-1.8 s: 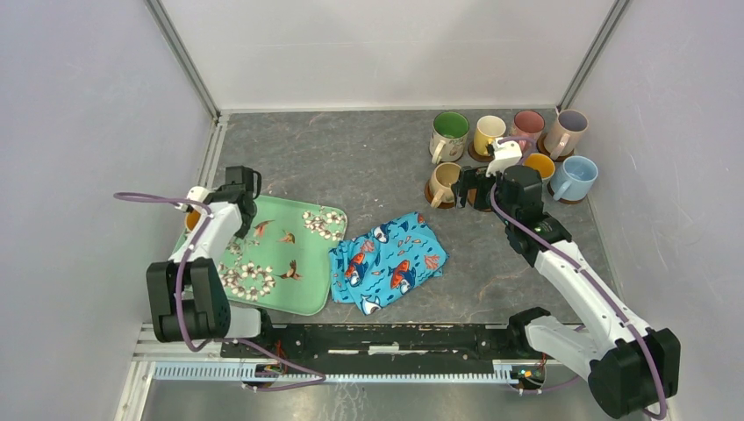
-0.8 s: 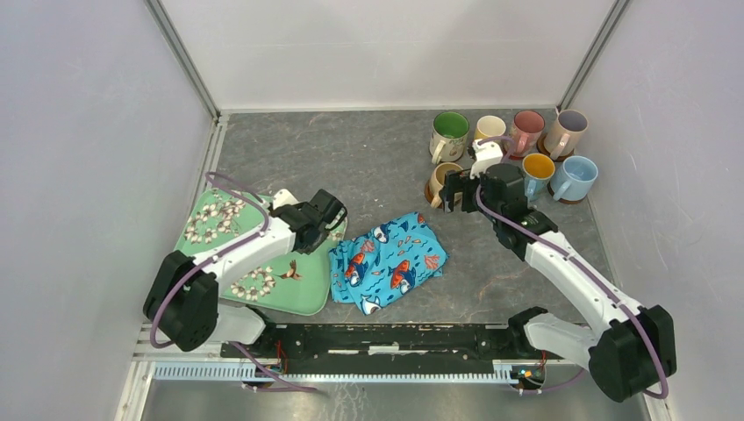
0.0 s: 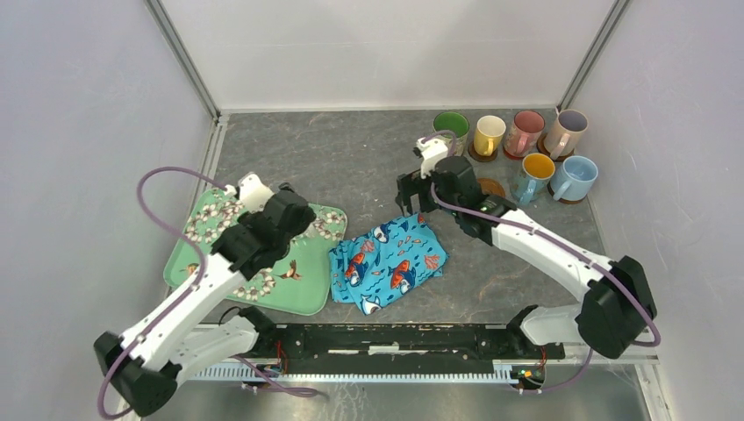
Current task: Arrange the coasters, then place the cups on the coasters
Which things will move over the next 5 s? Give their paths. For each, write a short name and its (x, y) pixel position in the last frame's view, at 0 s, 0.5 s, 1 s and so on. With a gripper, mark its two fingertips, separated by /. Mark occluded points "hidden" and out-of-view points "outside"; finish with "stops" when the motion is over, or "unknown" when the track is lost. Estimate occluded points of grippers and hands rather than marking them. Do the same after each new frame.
floral mug with orange interior: hidden (295, 214) (291, 213) (289, 215) (288, 216) (289, 217) (294, 216) (305, 200) (361, 174) (418, 157) (469, 163)
robot's left gripper: (278, 227)/(304, 207) (251, 200)/(283, 183) (243, 192)/(275, 175) (229, 191)/(260, 172) (227, 191)/(258, 172) (227, 191)/(258, 172) (227, 191)/(259, 173) (229, 191)/(261, 173) (238, 189)/(270, 172) (253, 184)/(284, 168) (257, 181)/(289, 167)
robot's right gripper: (396, 199)/(425, 185) (335, 217)/(360, 196) (295, 234)/(318, 210) (294, 233)/(313, 213) (301, 231)/(309, 221) (303, 228)/(307, 223) (310, 227)/(314, 222) (319, 211)/(324, 206) (368, 188)/(374, 184) (425, 178)/(432, 175) (478, 180)/(486, 178)

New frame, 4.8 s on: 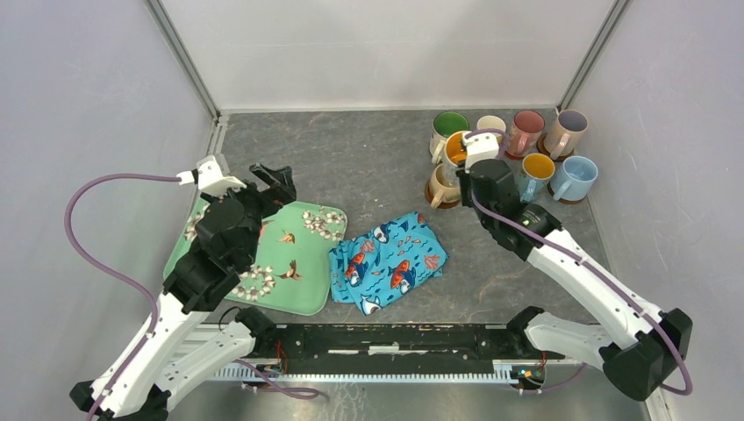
floral mug with orange interior: (458, 157) (493, 175) (492, 198) (487, 206) (487, 207) (487, 200) (488, 184) stops
robot's right gripper: (464, 178)/(471, 177) (495, 194)/(503, 194) (493, 215)/(500, 215) (489, 224)/(496, 224) (489, 222)/(496, 222) (490, 219)/(497, 220) (491, 200)/(498, 200) (489, 194)/(496, 194) stops

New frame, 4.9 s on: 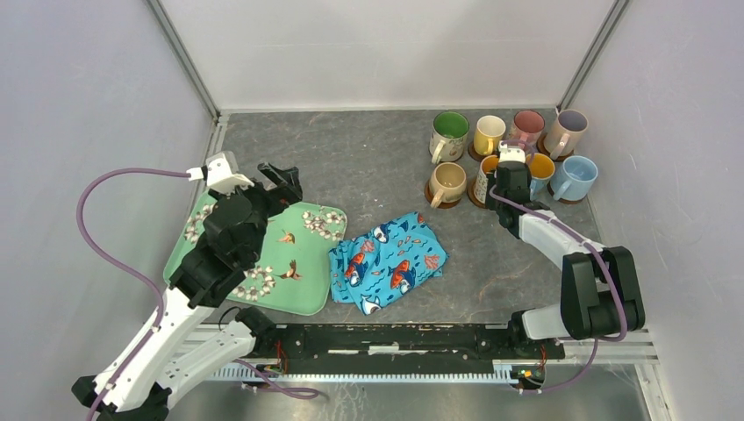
robot's left gripper: (263, 181)/(295, 168) (264, 181)/(296, 168) (263, 181)/(296, 168) (263, 182)/(295, 168) (263, 182)/(295, 168) (271, 181)/(303, 169) (290, 182)/(322, 173) (313, 187)/(346, 185) (318, 187)/(351, 187) (317, 186)/(350, 186) (314, 183)/(347, 182)
robot's right gripper: (491, 194)/(498, 195) (490, 193)/(497, 194) (491, 193)/(497, 194) (491, 193)/(497, 193) (482, 188)/(504, 190) (482, 178)/(515, 182) (475, 175)/(510, 175) (446, 185)/(480, 178) (447, 185)/(480, 178) (447, 180)/(481, 172) (447, 179)/(481, 171)

